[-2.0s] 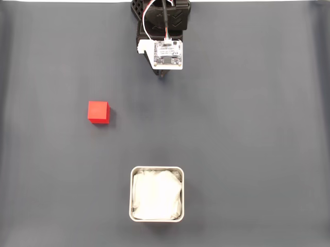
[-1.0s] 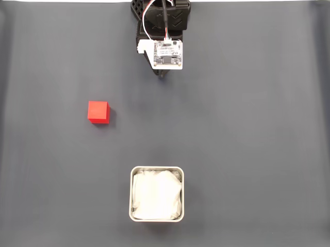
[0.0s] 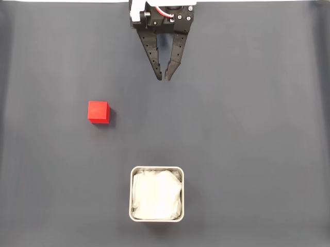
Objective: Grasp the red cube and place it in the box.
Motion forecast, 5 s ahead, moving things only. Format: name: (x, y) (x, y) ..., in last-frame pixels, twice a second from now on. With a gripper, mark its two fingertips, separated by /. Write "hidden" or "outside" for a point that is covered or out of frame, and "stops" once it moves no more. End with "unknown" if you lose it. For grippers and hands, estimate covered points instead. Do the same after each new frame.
black robot gripper: (160, 79)/(167, 80) (139, 75)/(148, 80) (117, 70)/(130, 80) (95, 66)/(111, 80) (85, 78)/(108, 96) (77, 88)/(105, 109) (77, 95)/(104, 114) (78, 99)/(105, 118) (81, 101)/(108, 119) (84, 103)/(112, 122) (86, 107)/(116, 125)

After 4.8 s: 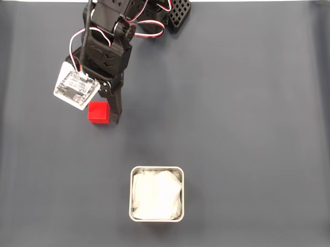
black robot gripper: (87, 105)/(116, 123) (86, 108)/(116, 126) (85, 110)/(115, 128) (83, 111)/(113, 129) (85, 108)/(114, 126) (89, 106)/(118, 122) (90, 107)/(120, 123) (92, 108)/(123, 123) (93, 109)/(125, 123) (93, 110)/(121, 123) (93, 111)/(116, 122)

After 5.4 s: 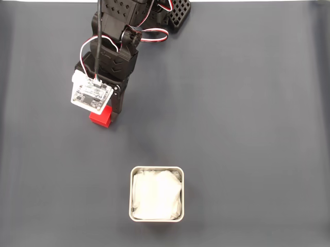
red cube: (101, 116) (99, 123) (101, 130) (116, 143) (140, 159) (149, 169) (153, 177) (157, 185) (157, 187) (159, 190) (163, 201)
black robot gripper: (93, 111)/(112, 121) (90, 119)/(112, 128) (90, 127)/(115, 136) (104, 139)/(131, 148) (126, 156)/(155, 162) (135, 167)/(164, 172) (140, 176)/(169, 180) (144, 184)/(172, 188) (144, 186)/(172, 190) (144, 187)/(177, 191) (143, 194)/(199, 193)

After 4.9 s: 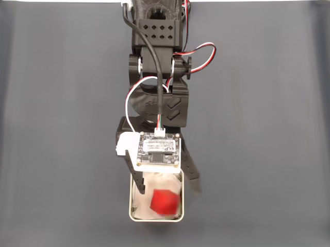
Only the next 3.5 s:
red cube: (165, 202) (154, 197) stops
black robot gripper: (143, 193)/(197, 193) (143, 194)/(207, 191) (143, 194)/(209, 190) (146, 184)/(188, 182) (152, 141)/(159, 142) (154, 89)/(160, 90) (154, 77)/(160, 79) (154, 75)/(159, 77)

